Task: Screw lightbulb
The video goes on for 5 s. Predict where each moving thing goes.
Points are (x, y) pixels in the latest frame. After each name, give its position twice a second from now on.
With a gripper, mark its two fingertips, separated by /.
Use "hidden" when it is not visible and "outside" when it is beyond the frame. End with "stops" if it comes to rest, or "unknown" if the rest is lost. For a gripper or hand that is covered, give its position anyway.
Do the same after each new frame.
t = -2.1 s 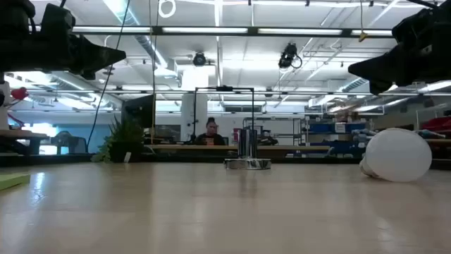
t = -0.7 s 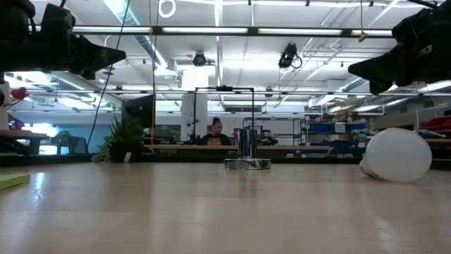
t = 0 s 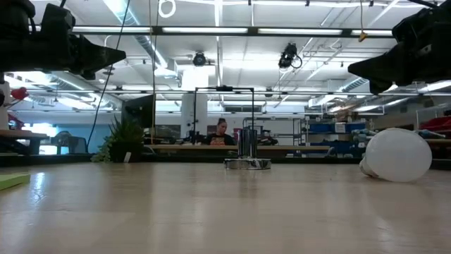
white light bulb: (397, 155) (397, 155) (397, 155) (398, 155) (400, 155) (401, 155) (409, 155) (405, 155) (370, 153) (338, 152) (320, 153)
robot's right gripper: (348, 69)/(347, 70) (342, 54)/(342, 55) (331, 78)/(332, 83) (346, 95)/(351, 103) (348, 106)/(360, 119) (367, 151)/(386, 160) (349, 174)/(368, 182) (350, 169)/(357, 173) (325, 160)/(329, 164) (272, 128)/(276, 133) (280, 146)/(287, 150)

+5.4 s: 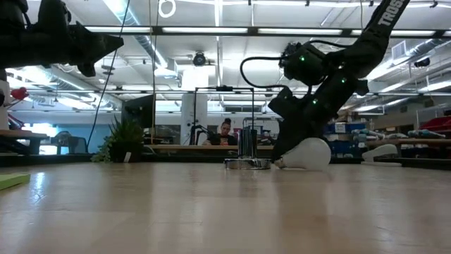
white light bulb: (305, 154) (333, 155) (332, 155) (331, 155) (330, 155) (330, 155) (331, 155) (333, 155) (332, 155) stops
chrome lamp socket: (247, 151) (247, 151) (247, 151) (239, 151) (231, 151) (225, 151) stops
robot's left gripper: (124, 43)/(124, 43) (128, 57)/(128, 57) (139, 67)/(139, 66) (145, 73)/(145, 73) (148, 81)/(148, 81) (150, 85)/(150, 84) (151, 89)/(150, 89) (151, 91)/(150, 88) (152, 92)/(150, 87) (151, 91)/(149, 86) (150, 91)/(148, 83)
robot's right gripper: (274, 160)/(281, 164) (271, 150)/(275, 152) (266, 162)/(267, 162) (254, 161)/(255, 161) (244, 151)/(246, 152) (265, 116)/(271, 122) (308, 112)/(316, 117) (334, 138)/(340, 132) (333, 153)/(332, 149) (335, 153)/(333, 151) (329, 149)/(327, 147)

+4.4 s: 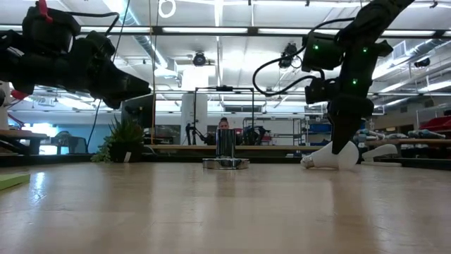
white light bulb: (333, 155) (331, 155) (322, 150) (322, 155) (309, 154) (311, 154) (297, 138) (258, 78) (244, 62) (238, 57) (238, 56)
robot's left gripper: (151, 91)/(149, 86) (151, 91)/(149, 84) (149, 90)/(146, 81) (159, 95)/(157, 86) (179, 109)/(177, 101) (181, 107)/(179, 100) (182, 105)/(180, 97) (198, 80)/(192, 69) (212, 62)/(204, 48) (212, 63)/(205, 52) (212, 56)/(206, 48)
robot's right gripper: (335, 153)/(333, 151) (332, 152)/(330, 150) (296, 109)/(295, 114) (313, 110)/(318, 119) (296, 119)/(315, 133) (297, 160)/(318, 165) (297, 148)/(308, 151) (252, 66)/(255, 80) (245, 58)/(247, 73) (239, 51)/(241, 69) (236, 49)/(238, 67)

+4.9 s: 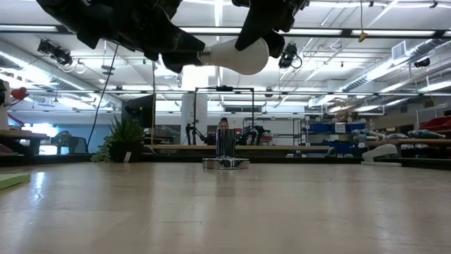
white light bulb: (237, 56) (238, 58) (241, 54) (248, 35) (231, 1) hidden hidden hidden (180, 1) (182, 1) (187, 1)
robot's left gripper: (211, 58)/(204, 49) (227, 71)/(222, 65) (228, 65)/(225, 61) (237, 47)/(235, 42) outside outside outside outside (182, 4)/outside stops
robot's right gripper: (238, 50)/(240, 68) (239, 51)/(240, 69) (243, 43)/(242, 61) outside/(258, 13) outside outside outside/(255, 9) outside/(233, 11) outside/(201, 6) outside/(202, 14) outside/(197, 4)

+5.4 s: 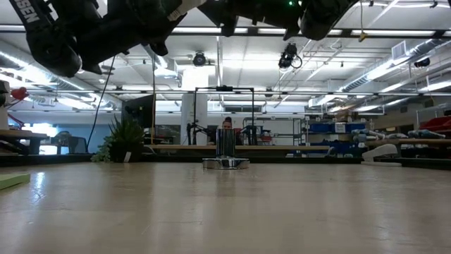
white light bulb: (191, 1) (185, 1) (195, 1) (202, 1) (208, 1) (217, 21) (222, 60) (222, 88) (223, 97) (225, 102) (228, 104)
robot's left gripper: (187, 11)/(183, 3) (188, 2)/outside (202, 4)/outside (203, 6)/outside (205, 16)/(203, 5) (209, 48)/(209, 40) (204, 74)/(206, 69) (200, 91)/(201, 88) stops
robot's right gripper: outside outside outside outside outside (195, 7)/(201, 23) (199, 58)/(206, 68) (198, 94)/(206, 101) (204, 104)/(213, 108) stops

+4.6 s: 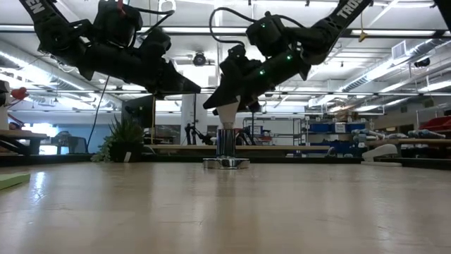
robot's left gripper: (201, 90)/(201, 90) (201, 88)/(201, 88) (201, 88)/(201, 88) (205, 126)/(205, 126) (218, 153)/(218, 153) (217, 158)/(217, 158) (217, 162)/(217, 162) (213, 130)/(213, 130) (214, 156)/(214, 156) (225, 156)/(225, 156) (227, 154)/(227, 154)

